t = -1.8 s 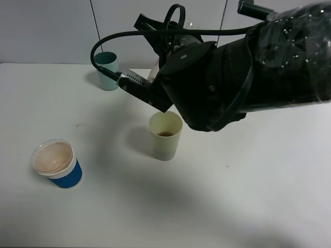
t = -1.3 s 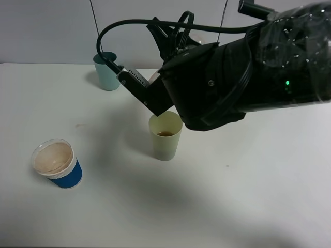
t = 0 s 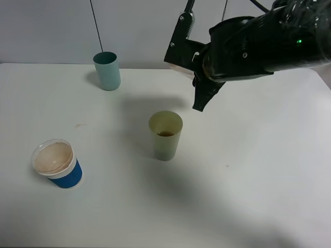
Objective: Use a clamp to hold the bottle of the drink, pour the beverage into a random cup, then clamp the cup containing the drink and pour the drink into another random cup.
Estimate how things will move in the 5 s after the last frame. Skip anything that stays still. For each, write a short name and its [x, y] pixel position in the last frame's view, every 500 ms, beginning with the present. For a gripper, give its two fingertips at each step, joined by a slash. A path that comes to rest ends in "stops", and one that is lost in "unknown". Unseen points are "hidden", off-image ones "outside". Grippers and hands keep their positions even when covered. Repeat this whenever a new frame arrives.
clear plastic drink bottle: [195, 72] [205, 70] [216, 64] [220, 74] [221, 83] [221, 79] [225, 83] [230, 84] [234, 86] [236, 88] [237, 91]
right gripper: [197, 87]/[204, 66] [205, 83]/[213, 66] [214, 74]/[224, 62] [218, 86]/[227, 73] [218, 98]/[226, 83] [216, 94]/[226, 79] [219, 97]/[229, 83] [223, 97]/[233, 84] [226, 99]/[237, 86] [227, 101]/[238, 88] [228, 103]/[239, 90]

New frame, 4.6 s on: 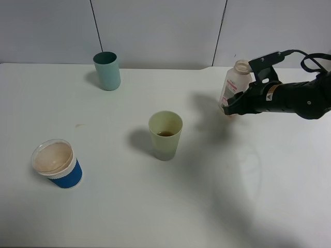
right gripper: [228, 101]/[238, 88] [228, 104]/[239, 91] [229, 105]/[240, 92] [229, 105]/[240, 92] [226, 104]/[240, 92] [223, 104]/[240, 92] [220, 103]/[239, 91] [223, 91]/[240, 79] [231, 71]/[245, 60] [236, 57]/[251, 45] outside

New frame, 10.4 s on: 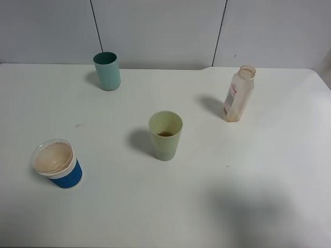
left gripper: outside outside [4, 112]/[2, 100] [38, 109]/[37, 98] [74, 122]/[75, 113] [123, 132]/[124, 124] [154, 146]/[120, 123] [163, 158]/[126, 134] [166, 151]/[128, 131] [163, 167]/[126, 146] [159, 187]/[124, 163]

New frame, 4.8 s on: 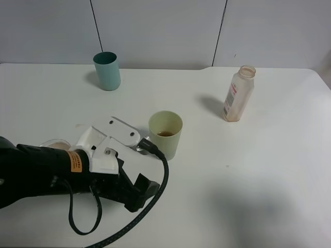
left gripper: [158, 188]/[123, 163] [159, 186]/[125, 163] [153, 182]/[118, 162] [156, 170]/[121, 151] [160, 161]/[125, 146] [163, 163]/[127, 148] [163, 163]/[128, 149] [164, 163]/[129, 149] [168, 163]/[132, 148] [175, 158]/[137, 144] [180, 153]/[143, 138]

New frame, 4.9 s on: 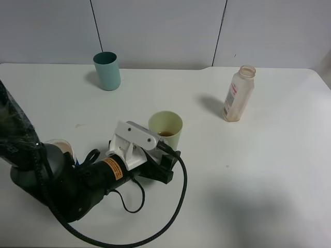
pale yellow-green cup: [165, 135] [166, 135] [166, 134] [167, 133] [167, 126] [162, 106] [138, 81] [101, 59] [72, 42] [61, 38] [64, 44]
left gripper: [179, 154]/[142, 138] [185, 150]/[147, 135] [187, 147]/[150, 133] [187, 144]/[152, 131] [186, 140]/[153, 127] [181, 123]/[148, 110] [158, 99]/[126, 89] [122, 76]/[90, 67] [93, 55]/[62, 49] [80, 51]/[52, 44] [81, 57]/[53, 48]

